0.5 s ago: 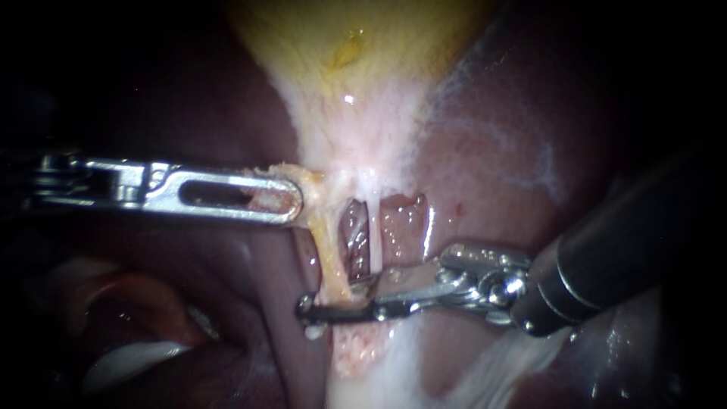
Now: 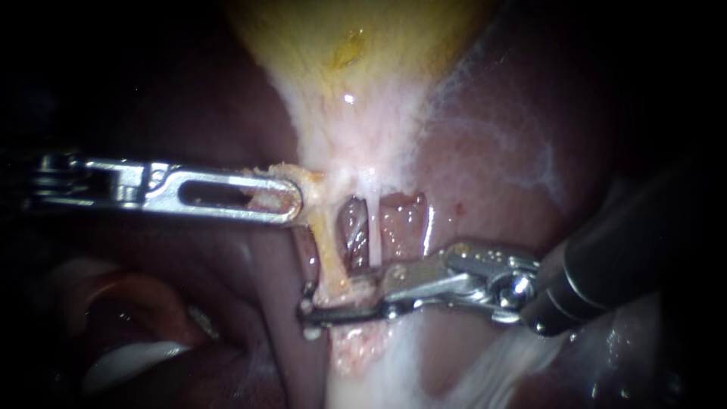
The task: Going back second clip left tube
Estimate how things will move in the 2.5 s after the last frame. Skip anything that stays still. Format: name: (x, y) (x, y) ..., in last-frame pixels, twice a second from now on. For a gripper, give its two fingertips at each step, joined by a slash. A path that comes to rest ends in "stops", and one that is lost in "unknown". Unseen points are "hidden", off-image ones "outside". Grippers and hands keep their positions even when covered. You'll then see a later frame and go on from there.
yellowish tissue tube: (328, 252) (328, 252) (328, 252) (336, 252) (343, 252) (348, 252)
left gripper: (303, 203)/(301, 192) (303, 204)/(301, 193) (302, 203)/(300, 192) (316, 204)/(313, 193) (330, 205)/(327, 194) (338, 206)/(335, 194)
right gripper: (306, 289)/(302, 318) (318, 262)/(314, 326) (378, 226)/(376, 293) (401, 217)/(400, 287) (424, 208)/(425, 280) (437, 202)/(440, 276)

